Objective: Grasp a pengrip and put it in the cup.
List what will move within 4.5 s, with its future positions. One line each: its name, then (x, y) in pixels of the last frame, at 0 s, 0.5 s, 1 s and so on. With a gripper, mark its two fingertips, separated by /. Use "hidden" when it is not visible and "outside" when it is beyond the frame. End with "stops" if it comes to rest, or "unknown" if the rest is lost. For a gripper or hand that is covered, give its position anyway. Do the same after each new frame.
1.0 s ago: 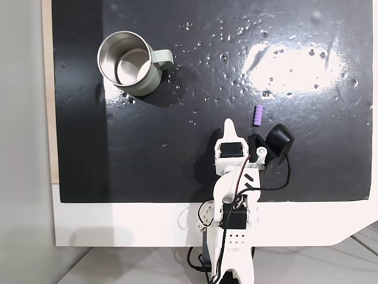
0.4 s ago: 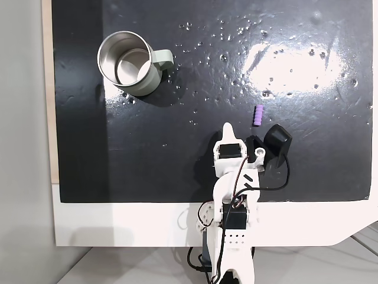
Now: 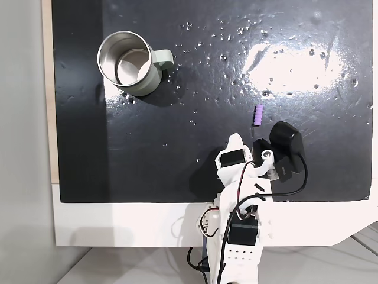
gripper: (241, 136)/(241, 136) (265, 131)/(259, 122) (270, 125)/(254, 115) (270, 119)/(253, 111) (266, 116)/(255, 111) (264, 117)/(263, 117) (232, 107)/(231, 107) (182, 97)/(181, 97) (152, 64)/(151, 63) (128, 61)/(128, 60)

